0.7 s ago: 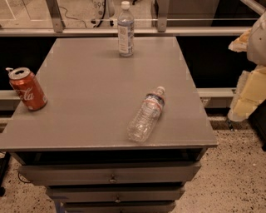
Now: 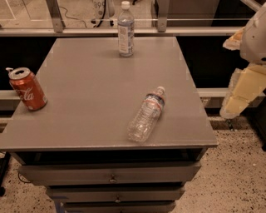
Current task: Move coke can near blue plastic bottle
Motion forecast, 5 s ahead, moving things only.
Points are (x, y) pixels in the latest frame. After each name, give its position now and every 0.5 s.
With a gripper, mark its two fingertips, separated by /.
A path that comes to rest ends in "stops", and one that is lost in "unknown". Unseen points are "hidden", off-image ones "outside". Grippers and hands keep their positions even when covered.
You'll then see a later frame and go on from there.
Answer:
red coke can: (28, 89) (28, 89) (28, 89) (28, 89) (28, 89) (28, 89) (28, 89) (28, 89) (28, 89) (28, 89) (37, 84)
robot gripper with yellow fingers: (224, 114)/(224, 45) (178, 101)/(188, 42) (140, 94)/(160, 43) (107, 89)/(135, 44) (96, 88)/(127, 45) (76, 100)/(107, 59) (54, 107)/(84, 68) (33, 109)/(63, 72) (19, 110)/(48, 74) (11, 106)/(33, 77) (23, 95)/(40, 74)

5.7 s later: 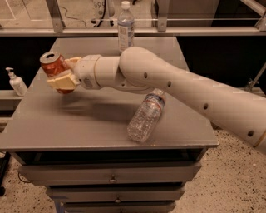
red coke can: (58, 73) (64, 73) (86, 67) (113, 57) (133, 48) (143, 43) (149, 42) (146, 44) stops
robot gripper with yellow fingers: (48, 82)/(62, 62) (54, 82)/(69, 63) (76, 76)/(90, 57) (105, 66)/(118, 47) (125, 56)/(138, 39) (135, 49)/(147, 35) (140, 46)/(152, 35) (138, 47)/(150, 37) (137, 47)/(148, 39) (135, 50)/(149, 38) (133, 53)/(149, 38)

